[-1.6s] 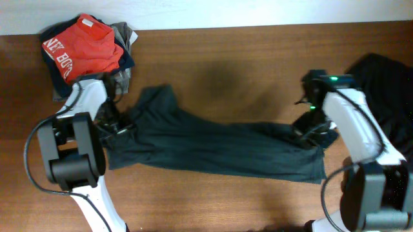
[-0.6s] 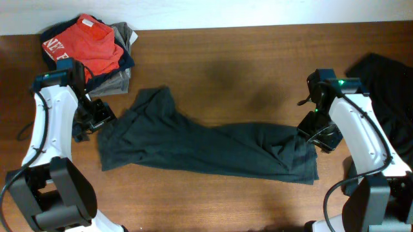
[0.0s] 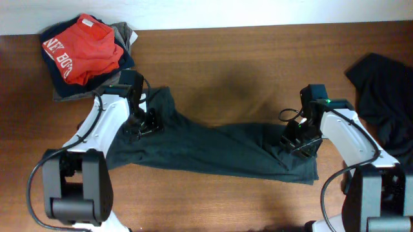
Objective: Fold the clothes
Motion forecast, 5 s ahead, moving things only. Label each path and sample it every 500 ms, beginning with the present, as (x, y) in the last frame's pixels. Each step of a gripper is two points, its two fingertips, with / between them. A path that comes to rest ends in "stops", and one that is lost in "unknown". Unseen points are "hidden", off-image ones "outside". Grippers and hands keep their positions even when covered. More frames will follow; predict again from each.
dark green shirt: (201, 146) (201, 146) (200, 146) (198, 146) (193, 149) (190, 150) (188, 150) (188, 150) (188, 150) (190, 148) (195, 141)
robot's left gripper: (140, 137)/(161, 130) (143, 142)/(163, 135) (143, 142)/(163, 135) (123, 142)/(142, 133) (112, 145)/(131, 134) (108, 146)/(126, 134) (91, 139)/(115, 126) (135, 128)/(138, 127) (143, 130)/(143, 130) (144, 135)/(144, 135) (140, 126)/(140, 125)
robot's right gripper: (282, 145)/(292, 153) (289, 142)/(300, 149) (293, 149)/(293, 149) (307, 143)/(307, 144) (309, 157)/(310, 158) (305, 164)/(310, 167) (295, 151)/(315, 160) (288, 157)/(288, 157) (282, 165)/(283, 165) (283, 155)/(283, 155) (295, 138)/(295, 138)

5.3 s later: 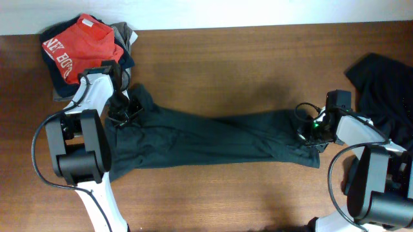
dark green shirt: (197, 140) (192, 140) (192, 140) (192, 140) (189, 141) (186, 142) (186, 142) (186, 142) (186, 142) (186, 142) (191, 142)
robot's left gripper: (139, 125)/(140, 125) (119, 129)/(121, 128) (121, 123)/(122, 123) (130, 136)/(130, 136) (118, 141)/(118, 141) (99, 141)/(108, 137) (70, 130)/(101, 113) (57, 132)/(95, 112) (83, 138)/(119, 122) (95, 143)/(128, 128) (95, 143)/(128, 127)
robot's right gripper: (297, 138)/(297, 138) (309, 131)/(309, 131) (284, 128)/(286, 129) (282, 135)/(283, 135) (286, 131)/(287, 132) (302, 116)/(302, 116) (344, 110)/(356, 119) (330, 110)/(350, 127) (310, 129)/(328, 143) (286, 129)/(302, 136) (292, 142)/(292, 142)

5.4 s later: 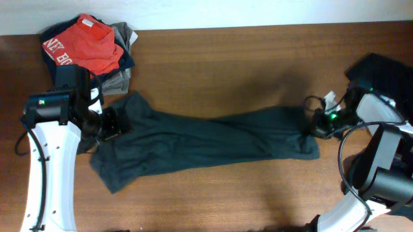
robot's right gripper: (305, 133)/(305, 133) (309, 128)/(310, 128) (286, 127)/(286, 127) (268, 126)/(268, 126) (255, 127)/(258, 126) (249, 127)/(256, 127) (279, 107)/(283, 108) (277, 117)/(277, 117) (251, 114)/(251, 114) (270, 114)/(270, 114) (271, 134)/(271, 134)

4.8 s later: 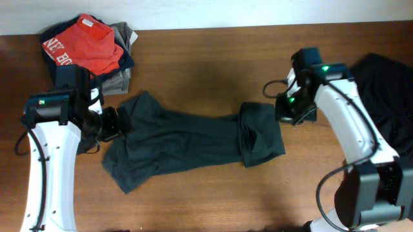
dark green shirt: (190, 140) (190, 140) (190, 140) (190, 140) (190, 140) (190, 140) (190, 140) (187, 140) (193, 140) (207, 139) (204, 139)
robot's right gripper: (282, 121)/(282, 121) (254, 148)/(254, 148) (252, 140)/(252, 140) (259, 105)/(259, 105) (245, 114)/(245, 114) (272, 99)/(299, 104) (271, 127)/(296, 132) (261, 133)/(277, 137) (269, 137)/(269, 137) (298, 124)/(299, 124) (271, 125)/(271, 125)

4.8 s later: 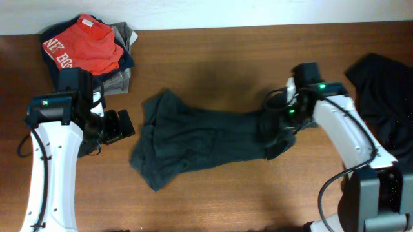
dark green shirt: (208, 139) (198, 139) (196, 139) stops
robot's left gripper: (97, 146)/(129, 131) (97, 146)/(129, 131) (97, 146)/(129, 131) (97, 146)/(129, 131) (97, 146)/(129, 131) (97, 146)/(129, 131) (97, 146)/(129, 131) (97, 148)/(130, 133) (100, 153)/(132, 138) stops
robot's right gripper: (286, 124)/(286, 124) (256, 127)/(256, 127) (234, 133)/(245, 129) (227, 123)/(240, 119) (243, 123)/(243, 123) (225, 141)/(225, 141) (228, 109)/(228, 109) (212, 118)/(213, 118) (231, 104)/(231, 104) (223, 139)/(223, 139) (227, 154)/(227, 154)

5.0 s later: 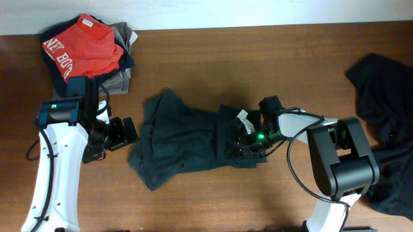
dark green shirt: (193, 139) (193, 139) (193, 139) (193, 139) (193, 139) (196, 139) (197, 139) (171, 141) (168, 141) (172, 140) (176, 139)
robot's left gripper: (102, 154)/(134, 139) (102, 140)/(133, 126) (115, 139)/(142, 128) (125, 142)/(147, 133) (133, 139)/(153, 130) (157, 141)/(172, 136) (162, 141)/(163, 141) (140, 145)/(140, 145) (114, 127)/(115, 127) (138, 126)/(139, 126) (172, 129)/(172, 129)
robot's right gripper: (227, 154)/(227, 154) (232, 138)/(239, 138) (234, 147)/(246, 145) (230, 152)/(241, 148) (230, 153)/(241, 148) (230, 152)/(241, 148) (230, 152)/(241, 148) (229, 152)/(241, 147) (231, 149)/(243, 143) (235, 143)/(251, 137) (247, 134)/(264, 132)

